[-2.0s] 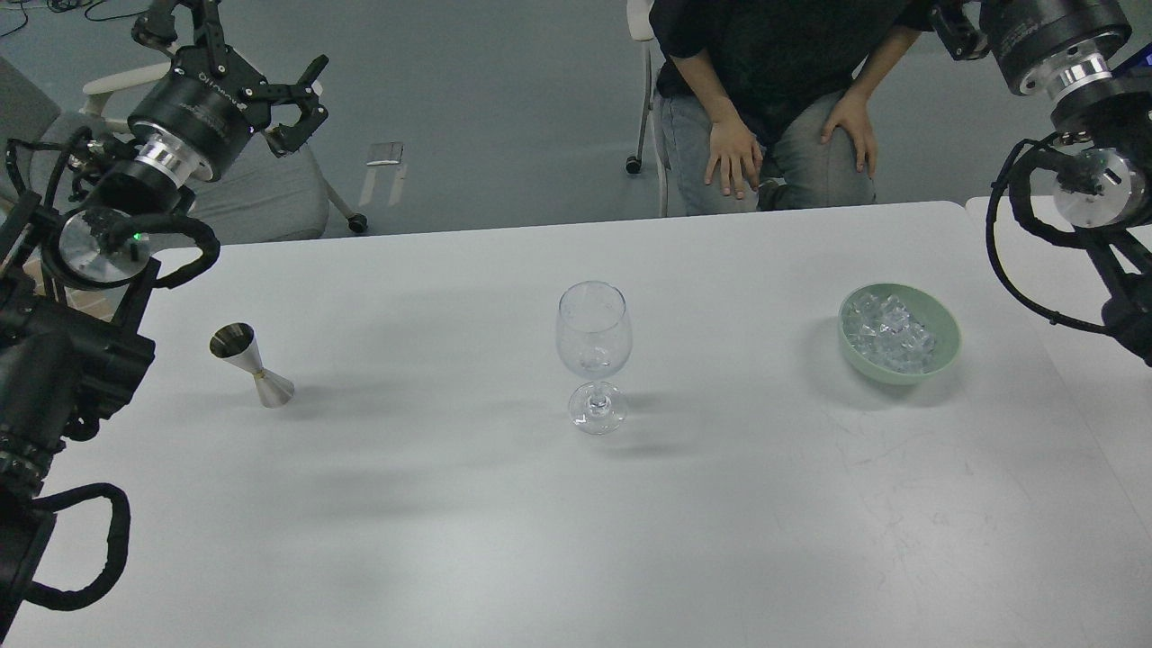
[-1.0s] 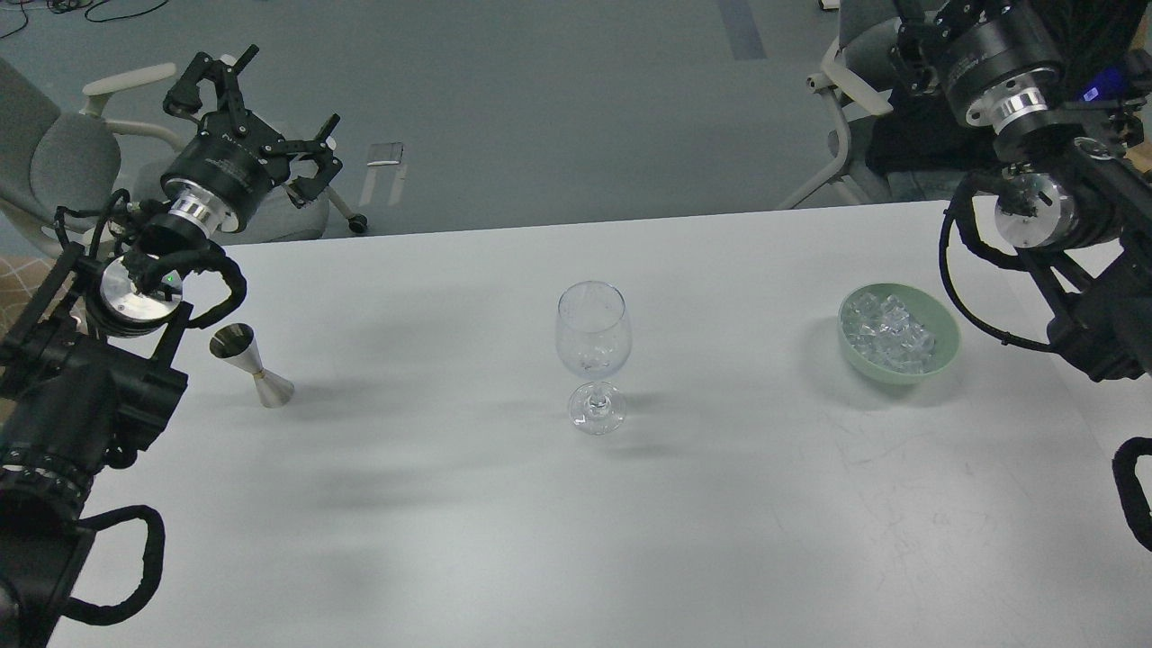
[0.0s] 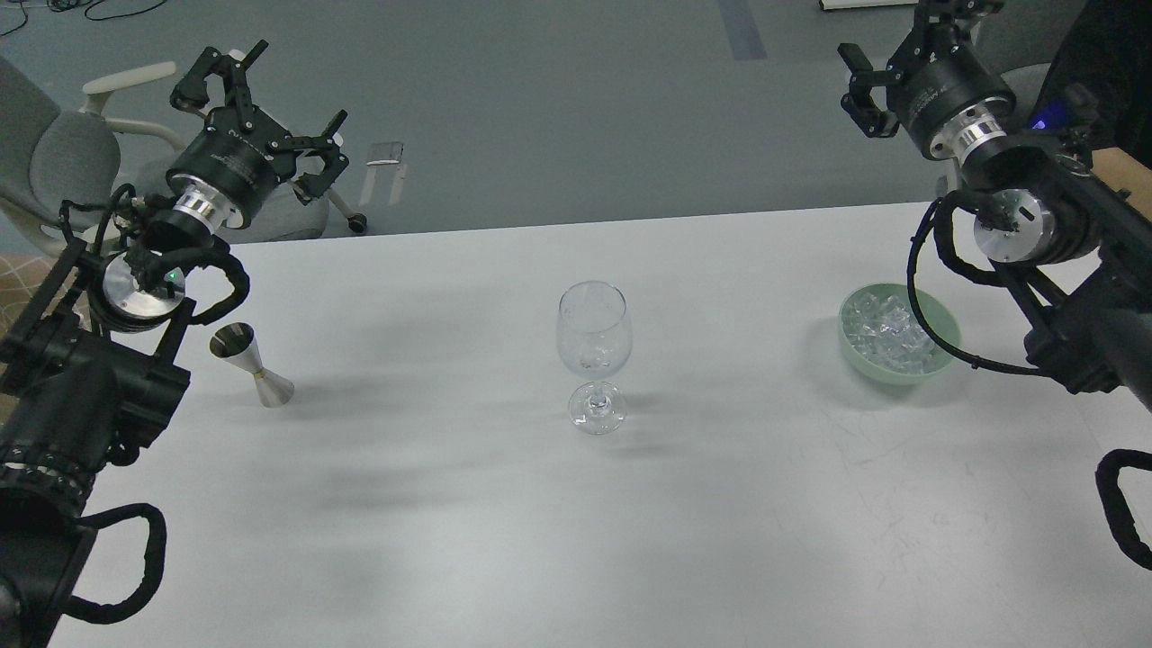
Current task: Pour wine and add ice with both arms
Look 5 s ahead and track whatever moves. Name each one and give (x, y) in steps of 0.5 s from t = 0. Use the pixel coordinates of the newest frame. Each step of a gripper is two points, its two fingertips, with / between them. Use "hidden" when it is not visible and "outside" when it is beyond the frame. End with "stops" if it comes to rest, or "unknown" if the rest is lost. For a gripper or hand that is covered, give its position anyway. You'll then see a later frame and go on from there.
steel jigger: (252, 365) (252, 365) (252, 365) (252, 365) (252, 365) (252, 365) (252, 365) (252, 365) (250, 348) (248, 329) (263, 282)
robot's left gripper: (262, 46)/(338, 109) (255, 58)/(330, 121) (230, 79)/(307, 147) (104, 234)/(201, 280) (178, 352)/(265, 372) (202, 370)/(282, 378) (209, 364)/(285, 368) (219, 345)/(268, 348) (236, 344)/(257, 345) (243, 336)/(246, 336) (259, 278)/(260, 278)
robot's right gripper: outside/(847, 47) outside/(842, 70) outside/(855, 71) outside/(846, 78) outside/(847, 80) (902, 6)/(852, 89) (892, 17)/(846, 99) stops

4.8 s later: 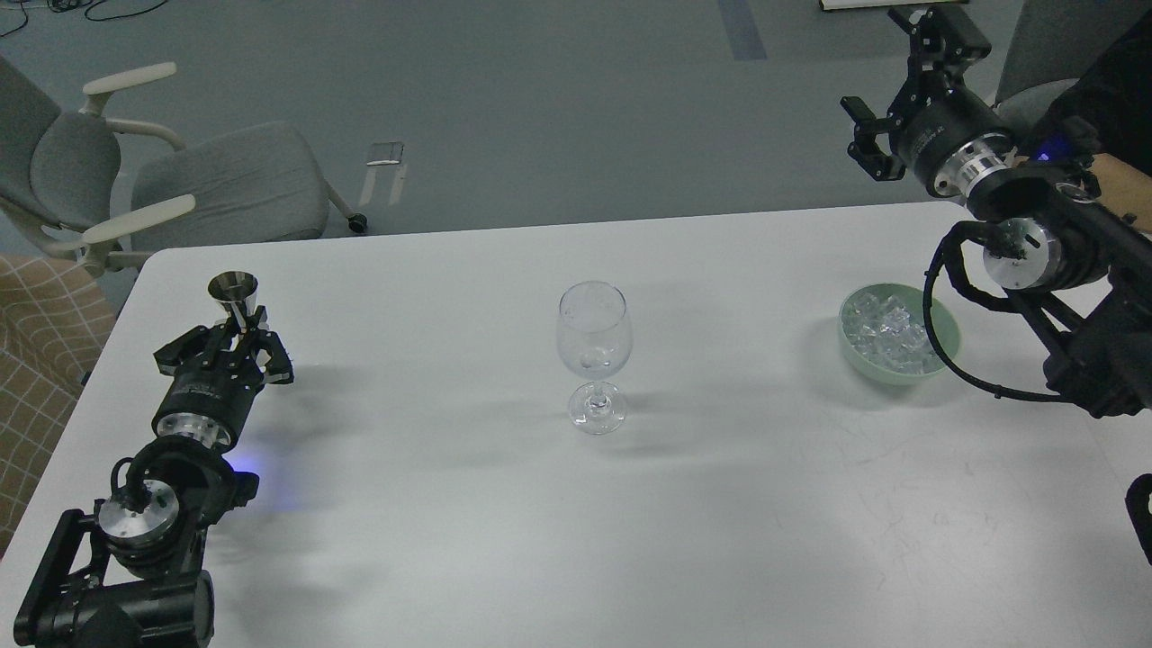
steel jigger: (247, 317) (302, 265) (364, 238) (421, 238) (464, 253) (488, 265) (500, 273) (508, 278) (517, 285) (525, 288) (527, 288)
robot's left gripper: (247, 307)/(248, 307) (310, 244)/(311, 244) (361, 216)/(363, 217) (427, 229)/(428, 230) (469, 241)/(471, 242) (502, 257)/(504, 259) (510, 263)/(512, 264) (520, 262)/(522, 264) (532, 268)/(534, 270) stops
robot's right gripper: (895, 17)/(849, 99) (900, 16)/(854, 98) (898, 23)/(853, 104) (897, 29)/(852, 109) (897, 35)/(852, 115) (897, 41)/(852, 120) stops

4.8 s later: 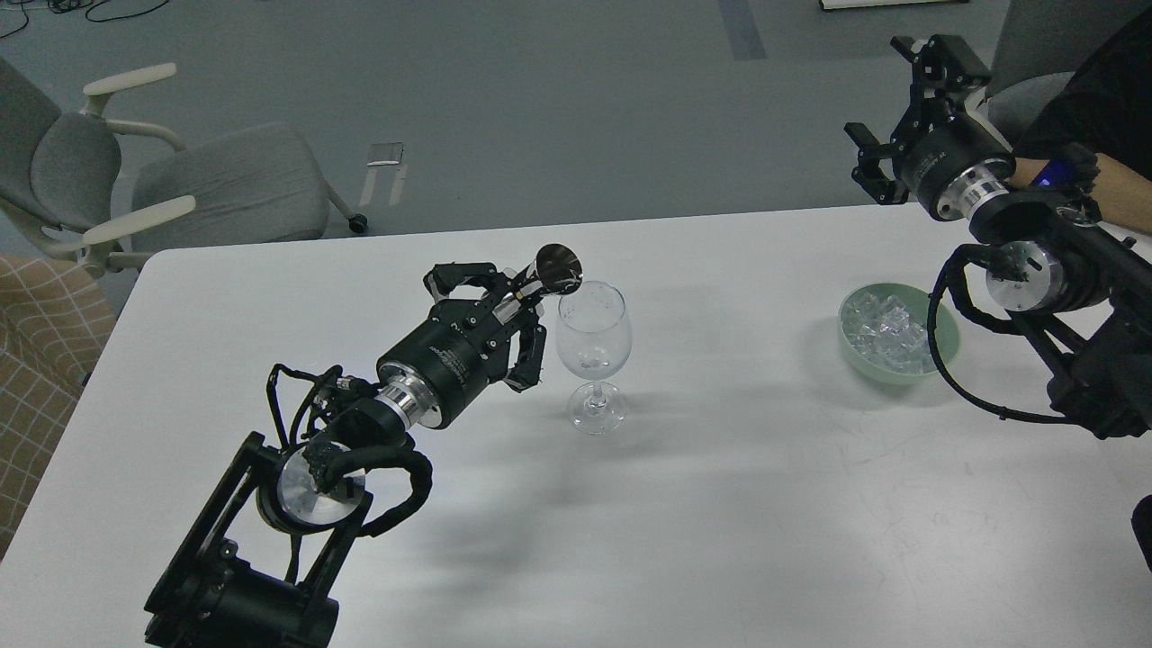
steel jigger: (527, 288) (527, 289) (527, 290) (529, 291) (529, 286) (526, 279) (532, 279) (527, 267) (526, 248) (520, 229) (501, 206)
robot's left gripper: (538, 271)/(540, 273) (532, 270)/(534, 273) (530, 273)/(532, 276) (534, 277)/(536, 279) (531, 272)/(532, 275) (523, 262)/(525, 265) (528, 263)/(529, 266) (520, 248)/(520, 251) (516, 223)/(516, 226) (523, 200)/(522, 203) (498, 182)/(499, 186)

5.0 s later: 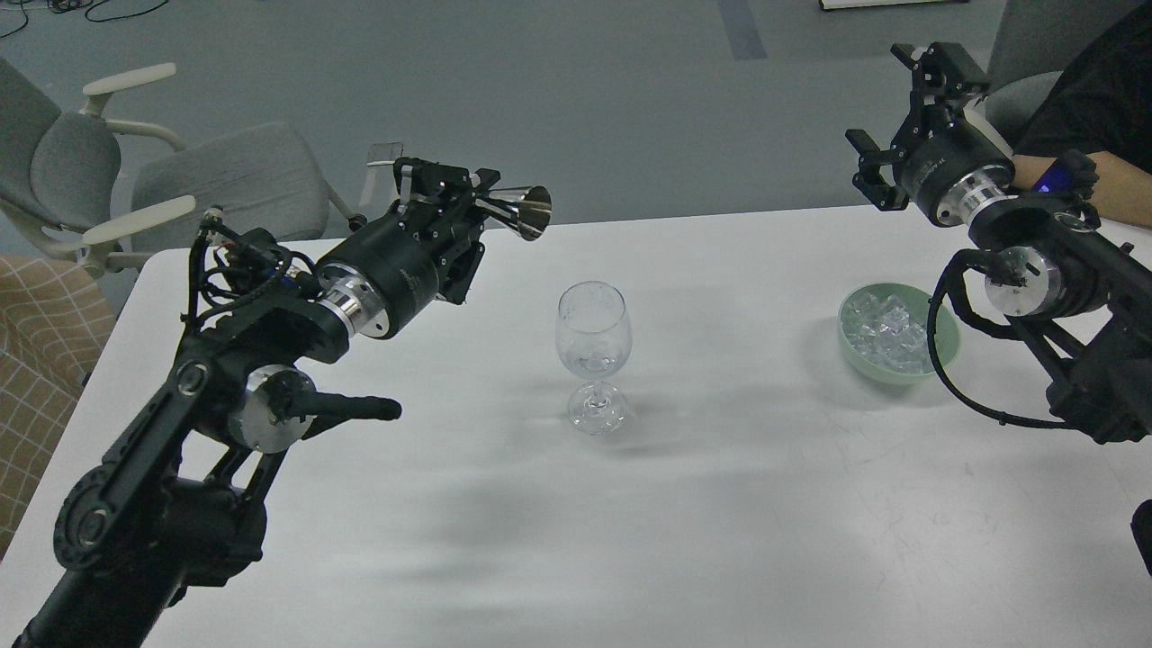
steel jigger: (500, 205) (369, 227) (315, 288) (296, 322) (302, 345) (304, 358) (307, 363) (307, 368) stops
robot's left gripper: (495, 180)/(496, 185) (358, 205)/(363, 209) (325, 276)/(333, 279) (293, 310)/(304, 314) (295, 328)/(319, 335) (294, 336)/(322, 344) (293, 338)/(327, 348) (286, 338)/(332, 351) (266, 339)/(341, 361) (245, 370)/(321, 393) (72, 335)/(166, 373)
robot's right gripper: (897, 55)/(854, 132) (895, 55)/(851, 133) (899, 66)/(856, 142) (889, 72)/(847, 147) stops

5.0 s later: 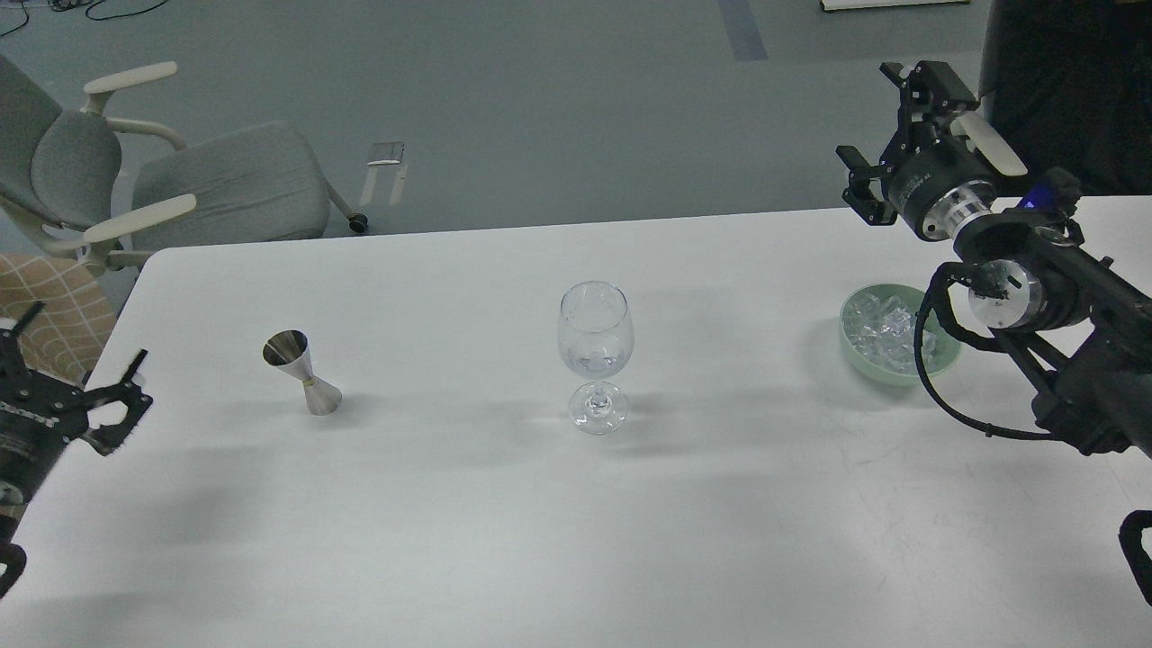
clear ice cube: (895, 315) (895, 315) (895, 315) (895, 315) (895, 315) (896, 312) (899, 304) (902, 295) (807, 254) (660, 253) (598, 284)
robot's left gripper: (64, 328)/(159, 368) outside/(74, 150) (104, 58)/(181, 129) (162, 68)/(231, 137) (170, 70)/(240, 138) stops
robot's right gripper: (886, 73)/(844, 149) (897, 54)/(857, 133) (947, 79)/(959, 142) (931, 249)/(997, 237) (873, 321)/(933, 299) (869, 326)/(920, 304) (871, 327)/(895, 316) (890, 304)/(890, 304) (835, 194)/(835, 194) (653, 243)/(653, 243) (585, 285)/(585, 285)

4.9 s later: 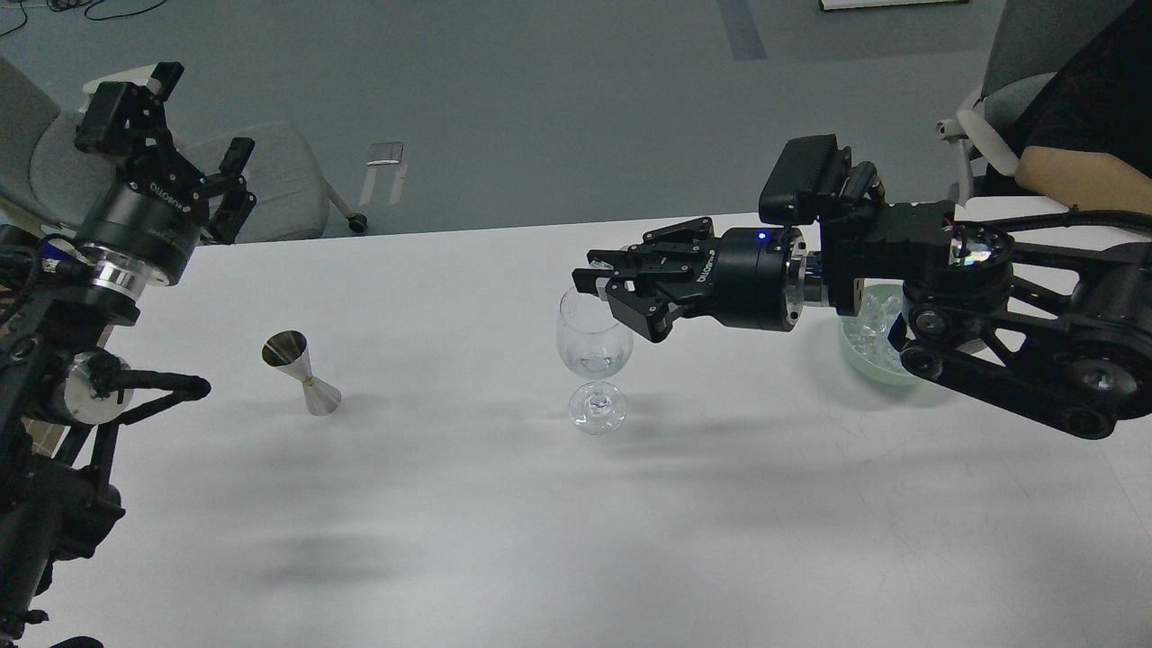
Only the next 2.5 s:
clear ice cube: (599, 283) (589, 290) (585, 294) (591, 341) (594, 354) (594, 355)
robot's right gripper: (588, 279)/(588, 279) (577, 286)/(577, 286) (570, 300)/(582, 285) (566, 305)/(588, 276) (582, 183)/(637, 154) outside/(741, 23)

